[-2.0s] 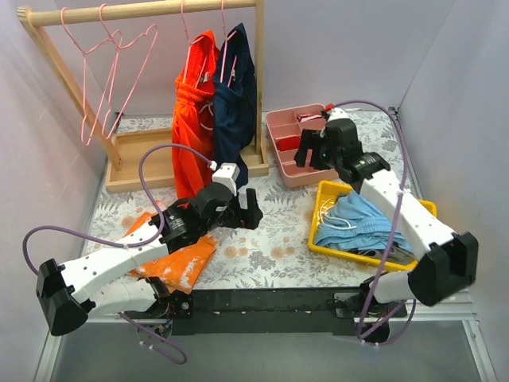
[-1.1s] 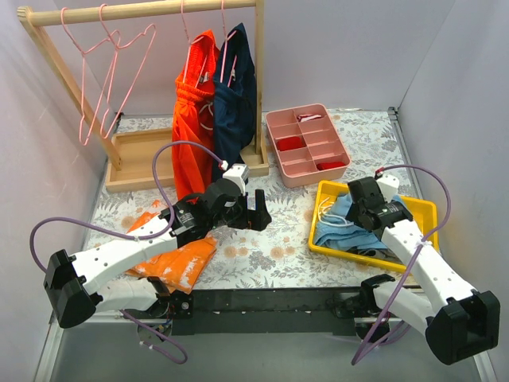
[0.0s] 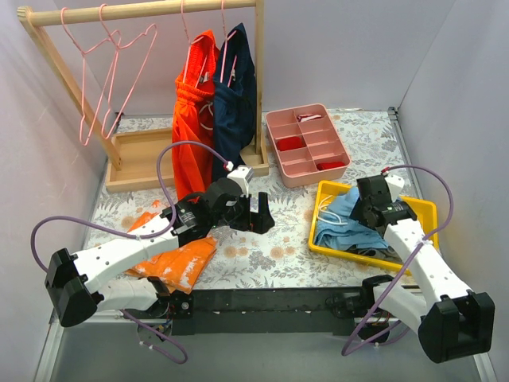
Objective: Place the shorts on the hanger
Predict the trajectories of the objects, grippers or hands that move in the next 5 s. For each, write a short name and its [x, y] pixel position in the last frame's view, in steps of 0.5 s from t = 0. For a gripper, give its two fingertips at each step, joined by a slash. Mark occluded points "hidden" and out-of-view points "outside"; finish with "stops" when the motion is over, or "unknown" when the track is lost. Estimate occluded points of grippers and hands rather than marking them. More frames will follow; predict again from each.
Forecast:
light blue shorts: [360, 223] [362, 222] [362, 222] [362, 222] [363, 222] [362, 210] [348, 200] [336, 200] [334, 197] [309, 188] [267, 169]
robot's left gripper: [247, 217]/[274, 222] [252, 215]/[278, 222] [296, 215]/[318, 228] [318, 220]/[332, 234] [325, 221]/[327, 223] [332, 181]/[334, 182] [298, 146]/[300, 147] [294, 154]/[296, 155] [290, 156]/[293, 157] [259, 124]/[262, 125] [230, 101]/[233, 102]
robot's right gripper: [361, 216]/[376, 223] [372, 179]/[372, 179] [356, 188]/[374, 197] [373, 180]/[393, 192] [370, 182]/[391, 194] [368, 176]/[389, 188] [345, 173]/[367, 179] [303, 200]/[325, 198] [327, 208]/[330, 208] [339, 123]/[339, 123] [318, 98]/[318, 98]

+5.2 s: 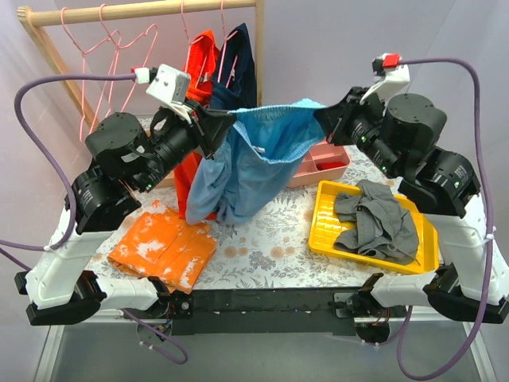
light blue shorts: [251, 162] [264, 225] [264, 230] stops
pink wire hanger: [124, 70] [124, 70] [124, 70] [124, 70] [124, 70] [124, 69] [121, 62] [118, 65] [117, 90] [138, 102] [204, 124]
robot's left gripper: [231, 113]/[234, 114] [233, 231]/[245, 235] [231, 176]/[251, 182] [131, 80]/[157, 71] [86, 64]/[103, 57] [108, 72]/[119, 68] [120, 86]/[126, 84] [118, 66]/[120, 65] [129, 100]/[131, 99] [124, 133]/[127, 133] [190, 124]/[192, 124]
robot's right gripper: [318, 111]/[318, 111] [313, 203]/[313, 203] [311, 199]/[311, 199] [306, 209]/[306, 209] [304, 213]/[304, 213] [303, 215]/[303, 215] [302, 215]/[302, 215] [302, 215]/[302, 215] [302, 215]/[302, 215] [305, 211]/[305, 211] [312, 221]/[312, 221]

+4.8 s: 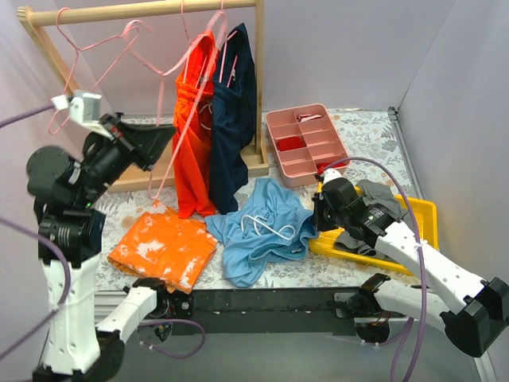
light blue shorts: [263, 229] [263, 229] [264, 229] [265, 229] [264, 228] [266, 228] [266, 227] [267, 227] [267, 227] [271, 228] [273, 227]
pink wire hanger: [177, 93] [234, 158] [247, 217] [249, 228] [262, 228] [275, 228] [282, 231] [287, 237] [291, 239] [297, 249] [295, 244]
robot's left gripper: [174, 125]/[176, 125] [237, 175]/[239, 176] [230, 238]/[231, 239] [234, 243]/[236, 244] [255, 241]/[256, 242] [272, 242]/[274, 244] [276, 242]/[278, 243] [281, 244]/[283, 246] [289, 246]/[291, 248] [268, 238]/[279, 245] [246, 256]/[258, 258]
robot's right gripper: [312, 220]/[312, 220] [318, 224]/[318, 224] [321, 213]/[321, 213] [320, 210]/[320, 210] [305, 197]/[305, 197] [305, 194]/[324, 193] [327, 193]/[343, 203] [314, 201]/[325, 212] [310, 213]/[310, 213] [317, 217]/[317, 217] [319, 211]/[319, 211]

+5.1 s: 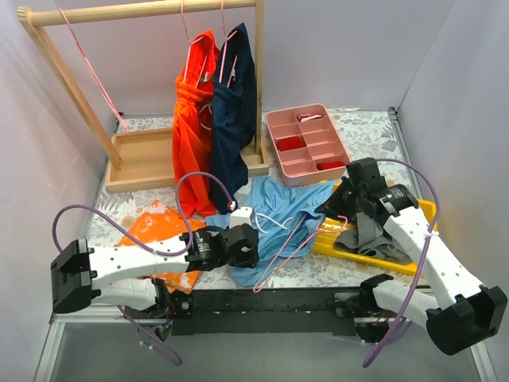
light blue shorts: [274, 227] [273, 226] [274, 222] [275, 216] [278, 210] [282, 194] [284, 199] [282, 222] stops
pink wire hanger: [295, 244] [293, 241] [290, 227] [288, 210] [289, 200] [293, 176] [296, 180] [296, 208] stops
robot's left gripper: [246, 256]/[257, 258] [256, 255]/[263, 257] [253, 249]/[255, 249] [242, 250]/[244, 250] [244, 239]/[246, 240] [276, 211]/[278, 211] [272, 203]/[274, 204] [269, 232]/[275, 236] [259, 228]/[279, 241] [251, 258]/[275, 276] [259, 243]/[279, 256]
robot's right gripper: [319, 211]/[319, 211] [318, 211]/[318, 211] [320, 188]/[320, 188] [318, 179]/[318, 179] [318, 181]/[318, 181] [310, 160]/[310, 160] [319, 170]/[319, 170] [314, 188]/[314, 188] [314, 192]/[314, 192] [311, 192]/[311, 192] [309, 191]/[309, 191]

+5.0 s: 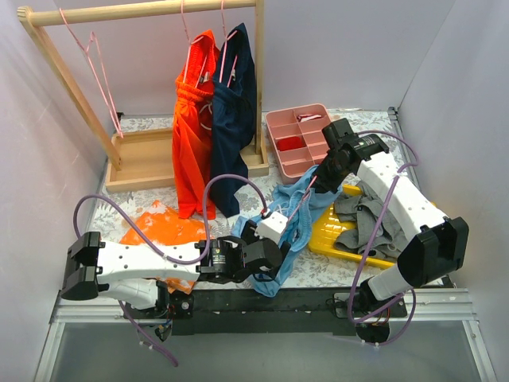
light blue shorts: [284, 225] [284, 224] [287, 224] [276, 217] [260, 219] [255, 217] [241, 210] [222, 202] [203, 194] [179, 196] [144, 199]
pink wire hanger: [295, 210] [294, 209] [289, 204] [274, 189] [257, 179] [253, 176] [237, 164] [215, 151] [176, 146] [142, 145] [99, 141]
robot's left gripper: [258, 243]/[279, 256] [273, 241]/[276, 243] [267, 240]/[271, 243] [245, 229]/[248, 232] [228, 224]/[231, 226] [224, 223]/[228, 225] [209, 216]/[213, 218] [178, 204]/[181, 207] [142, 201]/[144, 204] [111, 197]/[115, 199] [88, 197]/[91, 198]
robot's right gripper: [309, 191]/[309, 191] [309, 189]/[309, 189] [297, 161]/[318, 177] [304, 146]/[324, 147] [288, 160]/[301, 153] [284, 164]/[285, 164] [289, 147]/[305, 141] [302, 127]/[327, 128] [261, 136]/[280, 137] [220, 179]/[237, 174] [169, 197]/[186, 189]

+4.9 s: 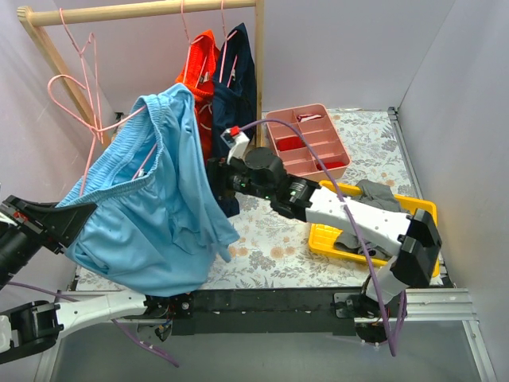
light blue shorts: [149, 201] [124, 194] [146, 183] [174, 181] [167, 173] [161, 159] [162, 146] [160, 141] [158, 128] [157, 116] [154, 123]
pink wire hanger: [105, 143] [74, 134] [116, 122] [171, 117] [146, 101] [132, 88] [136, 73] [135, 65] [137, 54] [141, 44] [134, 54]
robot's left gripper: [92, 198]/[96, 200] [74, 194]/[78, 195] [111, 174]/[117, 174] [159, 161]/[164, 161] [143, 142]/[148, 142] [133, 123]/[137, 122] [134, 109]/[139, 108] [131, 109]/[136, 108] [128, 86]/[133, 85] [136, 84]/[141, 84] [106, 86]/[143, 80]
robot's right gripper: [188, 190]/[205, 183] [153, 197]/[171, 188] [157, 200]/[176, 192] [177, 200]/[196, 190] [195, 208]/[213, 197] [201, 206]/[220, 195] [202, 208]/[221, 196] [202, 208]/[220, 196] [202, 207]/[221, 195] [206, 209]/[225, 198] [214, 209]/[234, 197]

